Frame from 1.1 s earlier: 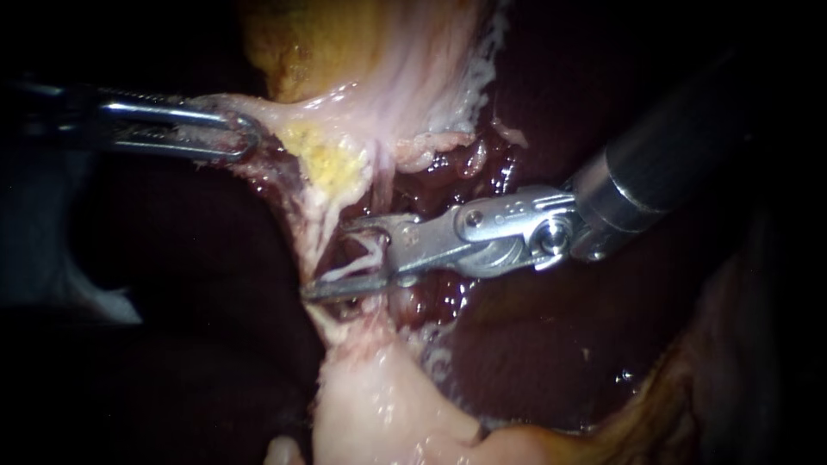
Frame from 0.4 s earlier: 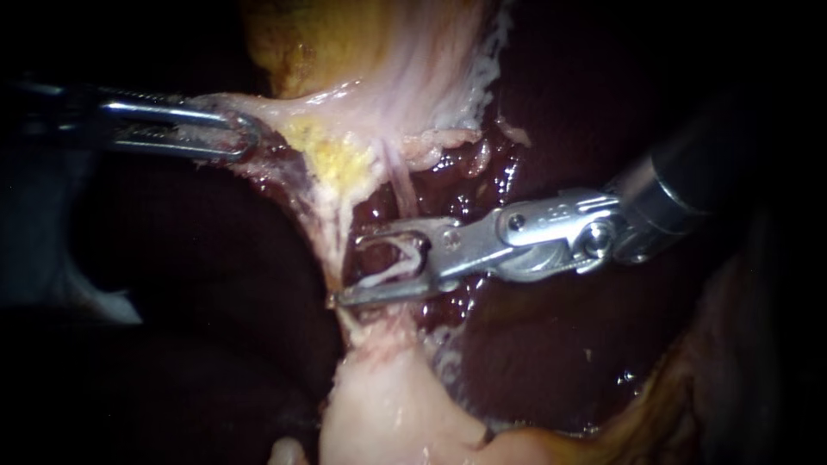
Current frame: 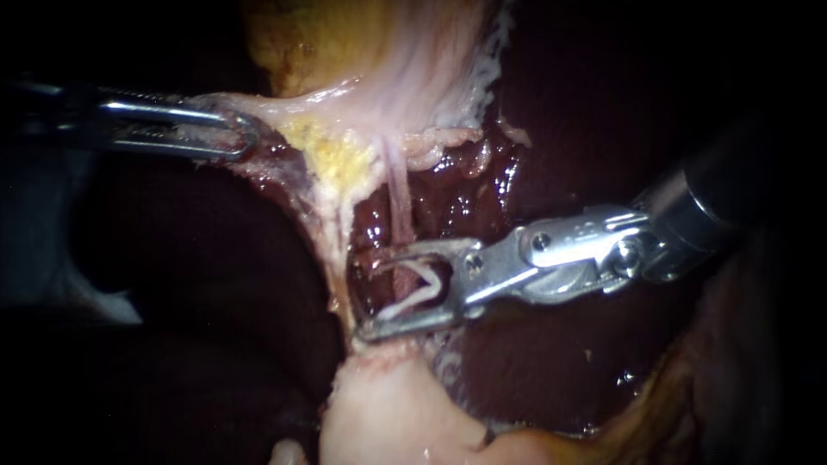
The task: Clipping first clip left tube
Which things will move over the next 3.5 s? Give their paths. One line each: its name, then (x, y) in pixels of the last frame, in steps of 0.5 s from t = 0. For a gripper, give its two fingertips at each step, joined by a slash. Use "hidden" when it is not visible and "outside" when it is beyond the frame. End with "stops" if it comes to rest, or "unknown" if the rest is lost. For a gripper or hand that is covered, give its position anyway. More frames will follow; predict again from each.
white surgical clip: (408, 289) (392, 322) (388, 319) (385, 312) (355, 345) (329, 364) (320, 385) (315, 393)
pale yellowish tissue tube (cystic duct): (339, 275) (337, 275) (336, 275) (336, 276) (331, 279) (325, 288) (320, 305) (319, 310)
right gripper: (367, 267)/(355, 335) (331, 305)/(345, 369) (329, 302)/(344, 369) (329, 300)/(347, 359) (305, 324)/(312, 390) (278, 347)/(283, 412) (267, 368)/(275, 435) (262, 381)/(271, 440)

